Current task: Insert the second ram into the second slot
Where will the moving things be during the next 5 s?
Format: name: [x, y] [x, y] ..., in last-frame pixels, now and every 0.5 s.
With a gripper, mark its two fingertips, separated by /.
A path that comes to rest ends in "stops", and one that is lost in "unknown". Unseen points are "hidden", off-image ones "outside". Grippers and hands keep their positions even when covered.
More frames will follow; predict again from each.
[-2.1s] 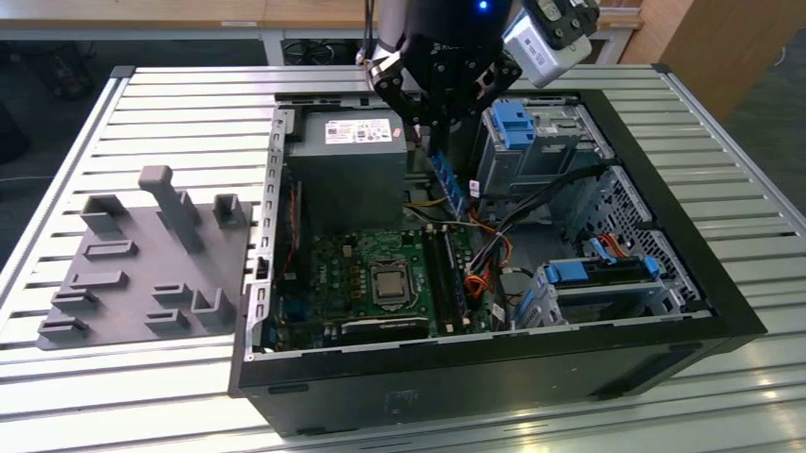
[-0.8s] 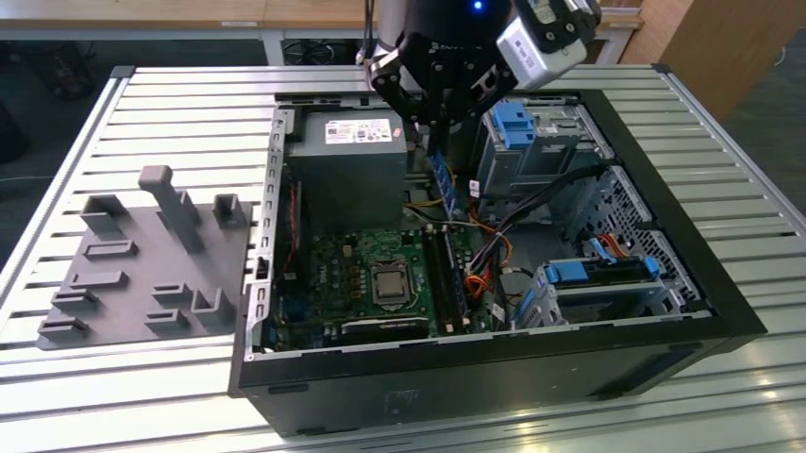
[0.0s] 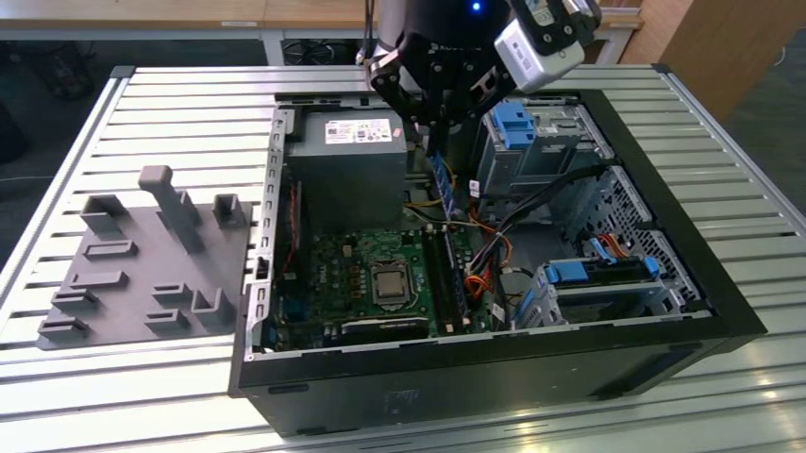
blue RAM stick: [441, 175] [440, 178] [439, 181] [438, 183] [437, 186] [437, 189] [437, 191] [437, 194] [437, 196] stops
gripper: [435, 164]/[431, 164] [435, 165]/[431, 165] [434, 174]/[430, 175] [434, 176]/[430, 177] [433, 178]/[430, 178] [433, 179]/[430, 179] [433, 181]/[429, 181] [433, 183]/[429, 184] [433, 186]/[429, 187] stops

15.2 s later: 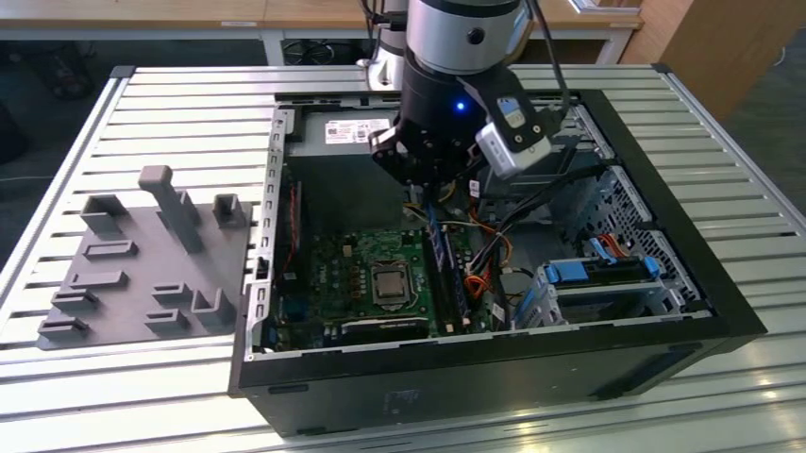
blue RAM stick: [433, 225] [432, 227] [432, 228] [432, 229] [432, 229] [431, 239] [430, 245] stops
gripper: [431, 215]/[427, 215] [430, 216]/[427, 217] [430, 217]/[427, 218] [430, 218]/[427, 218] [430, 218]/[427, 219] [430, 221]/[427, 221] [428, 236]/[425, 236] stops

